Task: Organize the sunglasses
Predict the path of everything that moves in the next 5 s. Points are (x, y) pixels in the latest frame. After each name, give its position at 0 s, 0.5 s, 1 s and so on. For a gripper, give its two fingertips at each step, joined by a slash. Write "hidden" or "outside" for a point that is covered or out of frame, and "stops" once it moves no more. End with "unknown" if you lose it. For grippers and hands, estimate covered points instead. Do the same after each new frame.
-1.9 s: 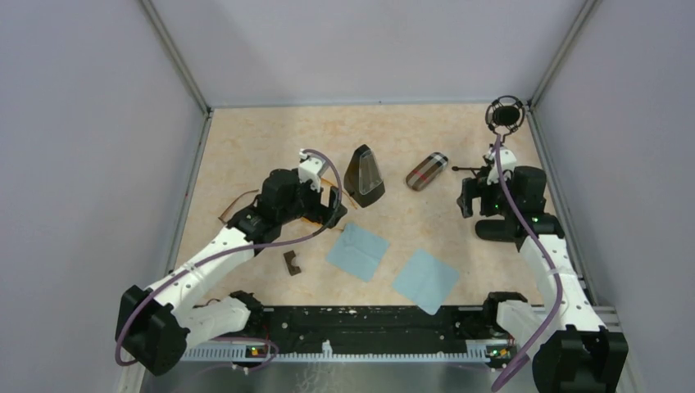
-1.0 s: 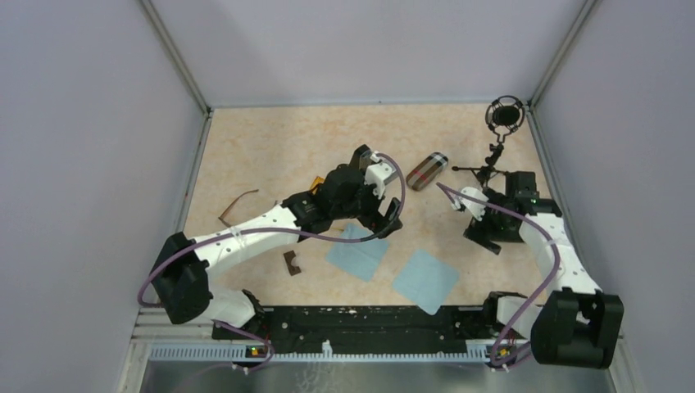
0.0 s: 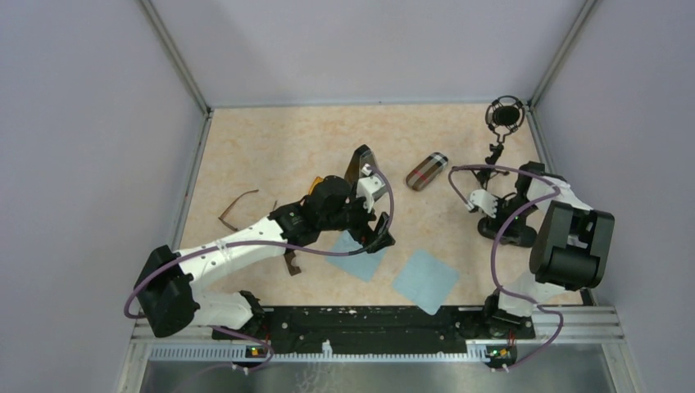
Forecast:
black glasses case: (507, 231) (459, 227) (434, 211) stops
robot's left gripper: (377, 219)/(394, 241) (362, 213)/(384, 231) (348, 214)/(375, 226) (353, 217)/(380, 227) (388, 207)/(416, 212) (422, 198)/(451, 199) (421, 205)/(448, 211) (417, 214)/(438, 229) (424, 208)/(443, 225) stops
robot's right gripper: (503, 243)/(505, 225) (453, 236)/(459, 219) (420, 216)/(439, 208) (423, 209)/(447, 198) (454, 201)/(474, 193) (468, 194)/(498, 187) (470, 196)/(500, 190) (467, 199)/(498, 191) stops

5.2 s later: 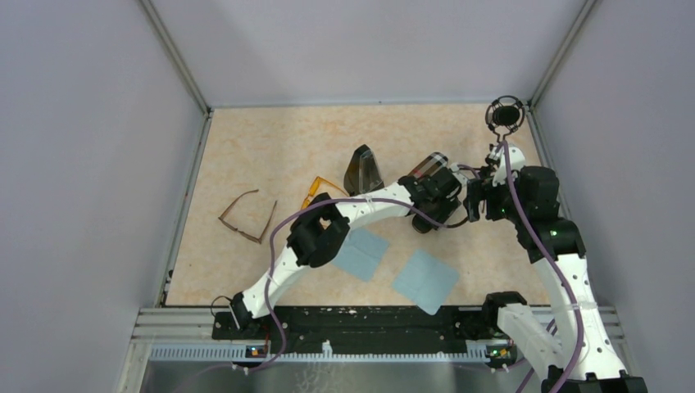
black glasses case: (435, 210) (410, 217) (384, 224) (384, 226) (386, 228) (388, 233) (387, 238) (377, 227) (369, 222) (364, 218) (364, 211)
robot's left gripper: (423, 212)/(438, 224) (400, 227)/(417, 237) (379, 230)/(392, 240) (384, 228)/(392, 242) (387, 233)/(393, 247) (388, 236)/(394, 250) (379, 237)/(385, 253) (376, 235)/(378, 248) (369, 222)/(371, 231) (365, 222)/(370, 230) (365, 215)/(370, 223)
robot's right gripper: (466, 201)/(497, 193) (450, 206)/(478, 193) (423, 217)/(434, 194) (396, 233)/(396, 210) (391, 236)/(387, 212) (391, 235)/(387, 220) (397, 245)/(391, 228) (400, 250)/(396, 231) (399, 241)/(399, 214) (374, 212)/(381, 197) (375, 212)/(375, 199)

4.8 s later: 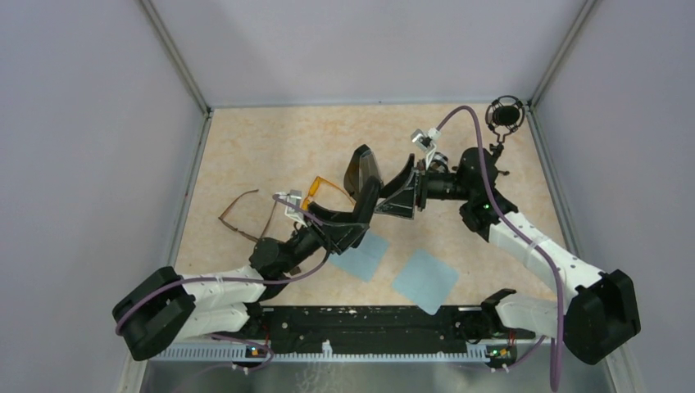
black glasses case: (364, 211) (365, 211) (367, 212) (368, 211) (369, 211) (370, 220) (372, 234) (373, 223) (374, 215) (374, 216) (374, 225)
robot's left gripper: (364, 215)/(368, 223) (366, 214)/(370, 222) (367, 215)/(371, 224) (369, 215)/(373, 223) (370, 214)/(374, 222) (370, 217)/(372, 227) (376, 235)/(370, 245) (379, 229)/(376, 237) (378, 217)/(382, 226) (378, 218)/(381, 228) (376, 225)/(380, 238)
robot's right gripper: (374, 207)/(375, 194) (375, 212)/(375, 198) (373, 211)/(375, 198) (373, 210)/(373, 199) (371, 211)/(371, 201) (375, 219)/(371, 206) (383, 244)/(375, 225) (382, 245)/(381, 214) (368, 230)/(373, 207) (372, 216)/(373, 201) (376, 225)/(374, 211)

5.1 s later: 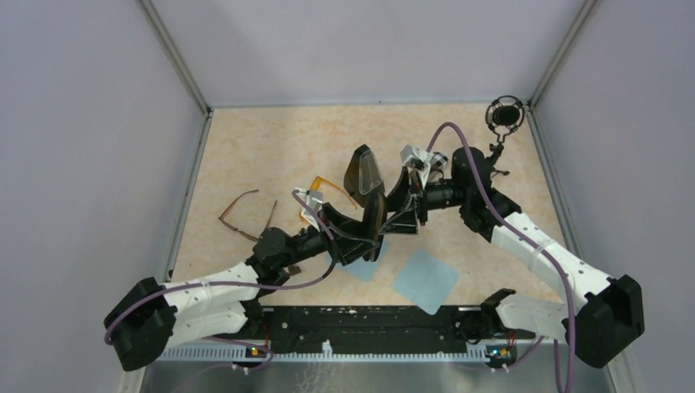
black glasses case: (374, 227) (378, 235) (385, 248) (386, 249) (374, 240) (365, 231) (389, 217) (402, 220) (403, 212) (403, 204) (402, 201)
robot's left gripper: (374, 227)/(378, 240) (379, 237)/(377, 249) (385, 251)/(376, 261) (382, 253)/(370, 262) (372, 227)/(372, 227) (369, 214)/(369, 214) (385, 199)/(386, 200) (404, 205)/(405, 206) (409, 200)/(409, 201) (412, 192)/(412, 198) (412, 182)/(413, 194)
robot's right gripper: (377, 228)/(375, 213) (384, 240)/(379, 223) (397, 256)/(388, 238) (401, 261)/(391, 241) (395, 253)/(385, 227) (394, 224)/(394, 202) (423, 197)/(431, 182) (481, 196)/(493, 189) (476, 217)/(487, 209) stops

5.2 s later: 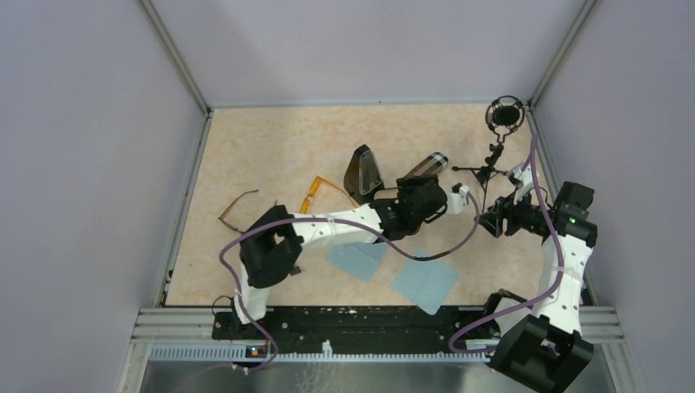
robot's left gripper: (409, 177)/(414, 194) (378, 253)/(390, 261) (394, 277)/(399, 279) (411, 279)/(412, 280) (401, 281)/(402, 281) (392, 257)/(397, 261) (368, 258)/(381, 263) (365, 258)/(379, 263) (365, 257)/(379, 262) (366, 257)/(380, 262) (372, 260)/(385, 265)
robot's right gripper: (476, 217)/(488, 209) (475, 221)/(488, 212) (477, 219)/(489, 210) (477, 220)/(489, 211) (475, 220)/(487, 211) (471, 223)/(481, 213) (431, 240)/(435, 228) (418, 242)/(421, 234) (416, 246)/(418, 240) (417, 249)/(419, 245) (420, 241)/(420, 241)

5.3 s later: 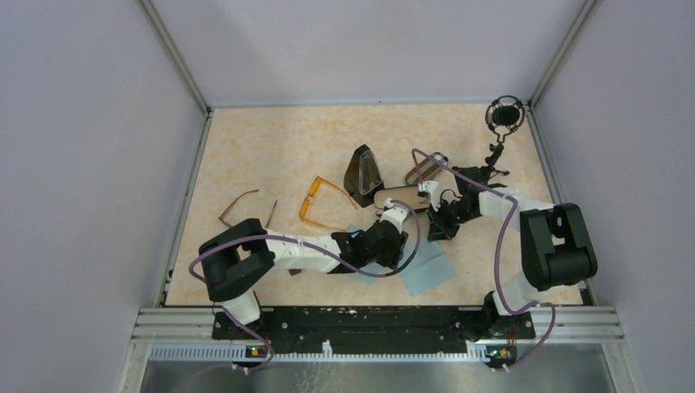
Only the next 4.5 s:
robot's left gripper: (390, 249)/(402, 256) (396, 246)/(406, 252) (401, 247)/(404, 249) (402, 240)/(402, 240) (405, 236)/(405, 236) (409, 240)/(409, 240) (408, 251)/(408, 251) (410, 256)/(410, 256) stops
robot's right gripper: (429, 239)/(429, 239) (435, 239)/(435, 239) (435, 239)/(435, 239) (437, 235)/(437, 235) (439, 233)/(439, 233) (441, 242)/(441, 241) (443, 251)/(443, 251) (444, 256)/(444, 256) (442, 259)/(442, 259) (443, 264)/(443, 263)

